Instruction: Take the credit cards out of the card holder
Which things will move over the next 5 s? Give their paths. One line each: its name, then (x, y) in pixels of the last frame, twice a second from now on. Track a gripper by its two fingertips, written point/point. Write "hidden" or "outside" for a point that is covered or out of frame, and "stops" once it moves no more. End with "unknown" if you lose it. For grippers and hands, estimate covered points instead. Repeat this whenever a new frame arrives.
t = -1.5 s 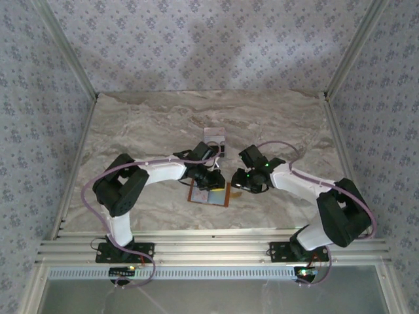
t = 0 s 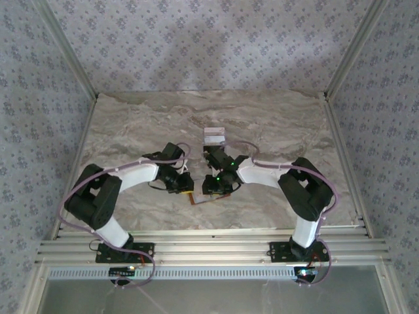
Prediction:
robot's right gripper: (206, 193)/(212, 193) (204, 196)/(210, 196) (201, 187)/(206, 187) (200, 188)/(205, 188) (200, 190)/(205, 190) (199, 190)/(202, 191) (200, 189)/(201, 190) (202, 188)/(203, 189) stops

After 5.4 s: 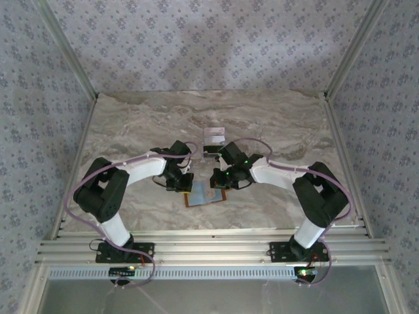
pale pink credit card: (210, 190) (217, 183) (219, 158) (217, 133) stops
robot's left gripper: (188, 191)/(188, 191) (182, 184)/(183, 184) (170, 177)/(175, 176) (163, 181)/(169, 180) (164, 181)/(170, 180) (163, 181)/(169, 180) (163, 181)/(169, 180) (162, 178)/(169, 176) (141, 164)/(164, 160) (111, 162)/(134, 157) (116, 152)/(138, 148)
robot's right gripper: (212, 186)/(212, 186) (217, 179)/(217, 179) (225, 161)/(225, 161) (226, 137)/(226, 137) (218, 129)/(218, 129) (215, 132)/(215, 131) (213, 130)/(213, 125) (216, 120)/(217, 113) (239, 149)/(254, 132) (271, 160)/(293, 154) (277, 152)/(300, 152)

